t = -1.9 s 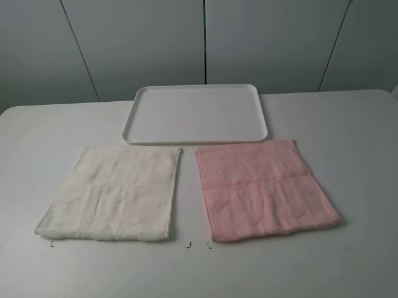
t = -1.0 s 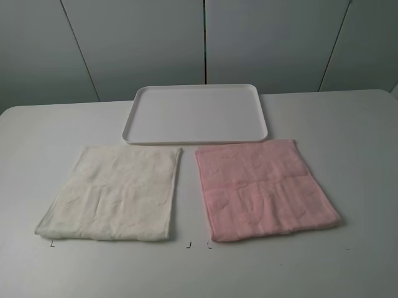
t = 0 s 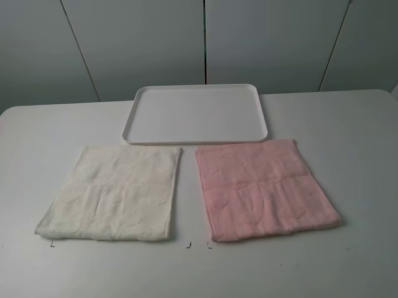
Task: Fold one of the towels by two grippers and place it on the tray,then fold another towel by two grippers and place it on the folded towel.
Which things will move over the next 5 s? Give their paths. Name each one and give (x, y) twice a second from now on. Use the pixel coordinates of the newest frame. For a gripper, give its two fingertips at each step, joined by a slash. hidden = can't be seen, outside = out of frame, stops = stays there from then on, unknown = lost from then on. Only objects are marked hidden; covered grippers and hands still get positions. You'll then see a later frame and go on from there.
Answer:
right gripper: outside outside (388, 108)/(389, 129) (303, 112)/(309, 127) (265, 142)/(267, 161) (230, 174)/(226, 196) (202, 197)/(196, 222) (187, 208)/(182, 237) (172, 219)/(168, 251) (163, 227)/(159, 261) (162, 229)/(158, 263)

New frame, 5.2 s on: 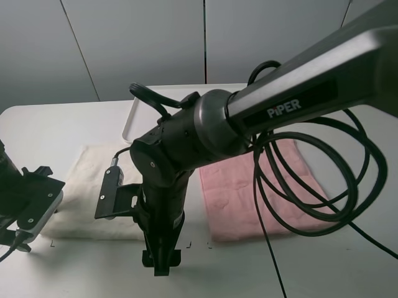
cream towel: (113, 194) (115, 195) (117, 197) (119, 197) (121, 197) (123, 191) (127, 176) (133, 169) (133, 162) (133, 161) (134, 165)
left gripper: (55, 211)/(30, 250) (55, 211)/(30, 250) (56, 211)/(32, 250) (54, 218)/(39, 244) (52, 227)/(48, 232) (57, 214)/(55, 218) (65, 192)/(63, 197) (76, 167)/(74, 173) (81, 148)/(79, 153) (87, 145)/(77, 152) (89, 148)/(65, 151)
right gripper: (162, 229)/(157, 263) (163, 234)/(160, 255) (163, 238)/(162, 245) (163, 238)/(162, 245) (163, 237)/(162, 244) (167, 223)/(166, 228) (175, 187)/(177, 192) (174, 166)/(178, 169) (176, 155)/(179, 158) (170, 156)/(182, 151) (162, 166)/(194, 149)

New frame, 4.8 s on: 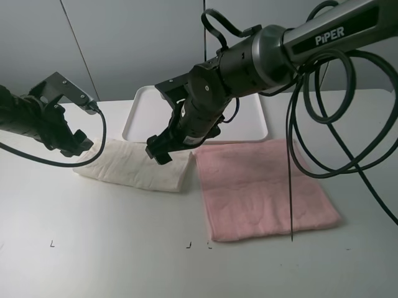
cream towel: (134, 165) (134, 165) (134, 165) (131, 165) (130, 165) (129, 165) (127, 166) (126, 164) (124, 159) (113, 157) (106, 159)
left gripper: (93, 144)/(70, 154) (80, 155)/(55, 147) (87, 158)/(58, 152) (85, 164)/(54, 159) (83, 166)/(52, 161) stops
right gripper: (163, 163)/(190, 148) (161, 170)/(202, 150) (166, 171)/(206, 154) (164, 170)/(206, 155) (159, 175)/(201, 166) (150, 177)/(192, 172) (161, 177)/(178, 174) (165, 169)/(172, 166) (158, 156)/(165, 153) (134, 151)/(141, 149) (114, 150)/(122, 150)

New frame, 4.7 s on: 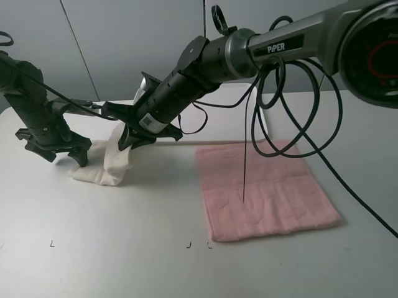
cream towel: (108, 158) (104, 159) (101, 161) (99, 162) (98, 160) (96, 157) (94, 159) (93, 159) (92, 159) (90, 159) (123, 131)
left gripper: (83, 166)/(52, 161) (83, 166)/(52, 161) (82, 164)/(51, 159) (79, 154)/(47, 148) (74, 131)/(41, 124) (72, 113)/(38, 106) (75, 111)/(42, 104) stops
right gripper: (121, 150)/(128, 148) (109, 151)/(117, 151) (102, 156)/(111, 157) (101, 162)/(111, 163) (89, 151)/(109, 158) (71, 137)/(106, 152) (106, 138)/(141, 151) (107, 141)/(140, 158) (104, 147)/(130, 160) (107, 155)/(117, 159) (140, 126)/(144, 128)

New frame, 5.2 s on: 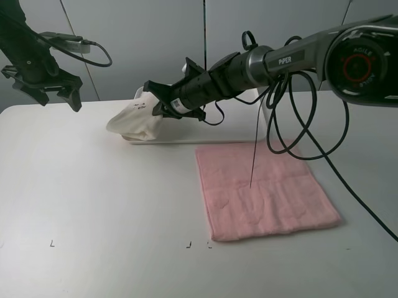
cream towel: (137, 118) (185, 107) (190, 110) (190, 110) (190, 110) (190, 110) (190, 110) hidden (190, 110) stops
left gripper: (77, 112)/(44, 106) (80, 111)/(48, 106) (81, 112)/(49, 107) (93, 111)/(63, 109) (134, 118)/(108, 108) (184, 129)/(170, 141) (216, 170)/(210, 190) (224, 207)/(220, 236) (226, 224)/(224, 260) (226, 228)/(225, 267) (226, 228)/(225, 267)
right gripper: (153, 113)/(158, 115) (198, 101)/(204, 105) (185, 102)/(216, 115) (227, 79)/(261, 85) (292, 102)/(335, 106) (339, 112)/(347, 146) (357, 129)/(355, 178) (348, 156)/(362, 208) (342, 168)/(364, 220) (331, 178)/(358, 228) (324, 188)/(353, 237)

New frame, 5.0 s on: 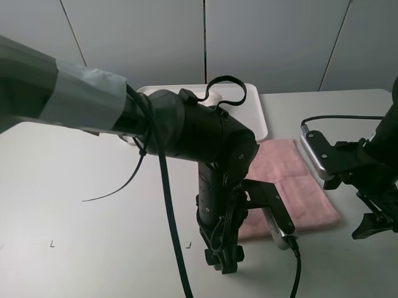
pink towel: (262, 191) (262, 191) (262, 191) (262, 191) (265, 195) (267, 198) (269, 197) (272, 190) (274, 179) (276, 170) (276, 162)
left gripper: (226, 228)/(225, 267) (226, 228)/(225, 267) (226, 228)/(225, 267) (226, 228)/(225, 267) (224, 234)/(221, 260) (222, 238)/(220, 249) (221, 234)/(219, 240) (220, 215)/(219, 220) (219, 183)/(218, 187) (223, 159)/(221, 163) (224, 143)/(221, 147)
right gripper: (324, 188)/(353, 237) (324, 195)/(350, 244) (324, 203)/(347, 252) (325, 208)/(340, 246) (326, 214)/(331, 231) (327, 218)/(329, 227) (329, 214)/(331, 223) (333, 207)/(333, 216) (330, 188)/(329, 195) (321, 164)/(323, 169) (317, 149)/(320, 154)

